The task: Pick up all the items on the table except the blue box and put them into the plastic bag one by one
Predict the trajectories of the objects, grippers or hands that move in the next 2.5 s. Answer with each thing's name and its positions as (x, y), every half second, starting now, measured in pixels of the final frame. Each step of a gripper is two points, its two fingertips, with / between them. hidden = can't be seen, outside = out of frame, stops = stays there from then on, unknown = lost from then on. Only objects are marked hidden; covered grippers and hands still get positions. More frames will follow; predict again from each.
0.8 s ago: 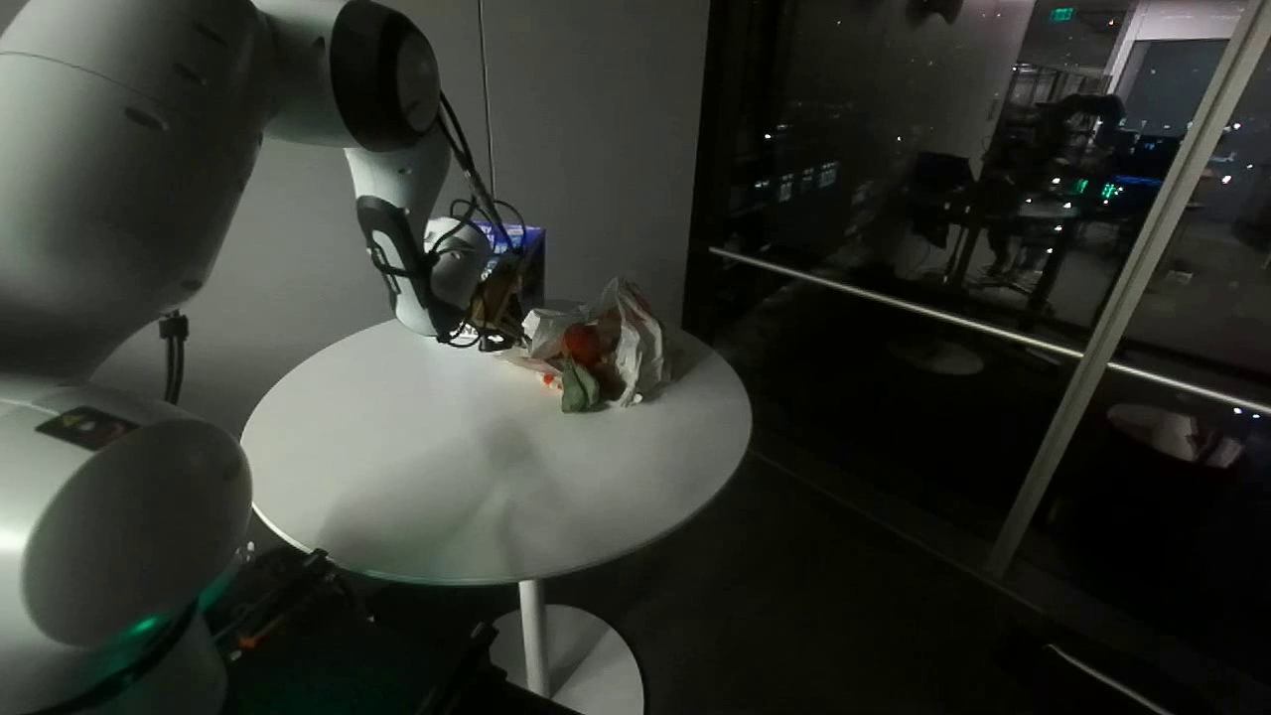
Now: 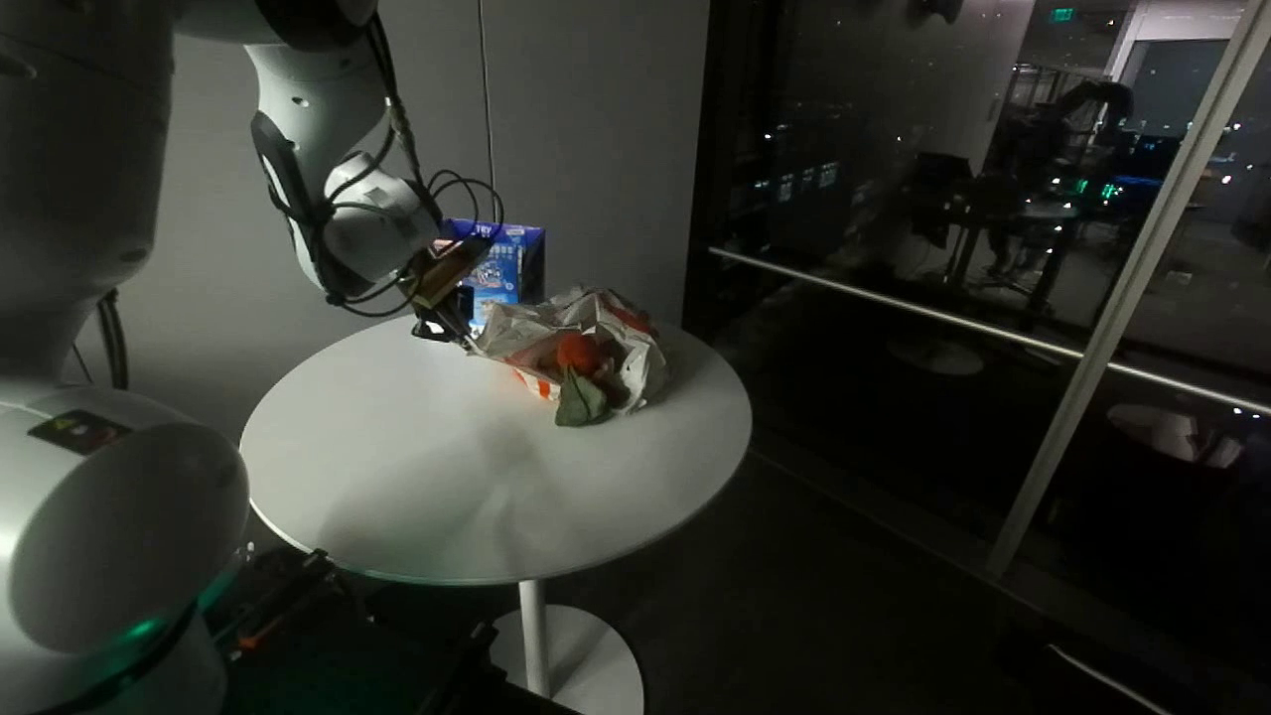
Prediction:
white plastic bag: (580, 352) (559, 358) (539, 364) (520, 371) (508, 377) (508, 377)
red plush toy with green leaves: (580, 375) (553, 387) (526, 398) (503, 408) stops
gripper: (469, 345)/(467, 347) (453, 330)/(450, 333) (425, 337)/(423, 339) (406, 315)/(404, 317) (420, 323)/(404, 338) (437, 317)/(395, 348)

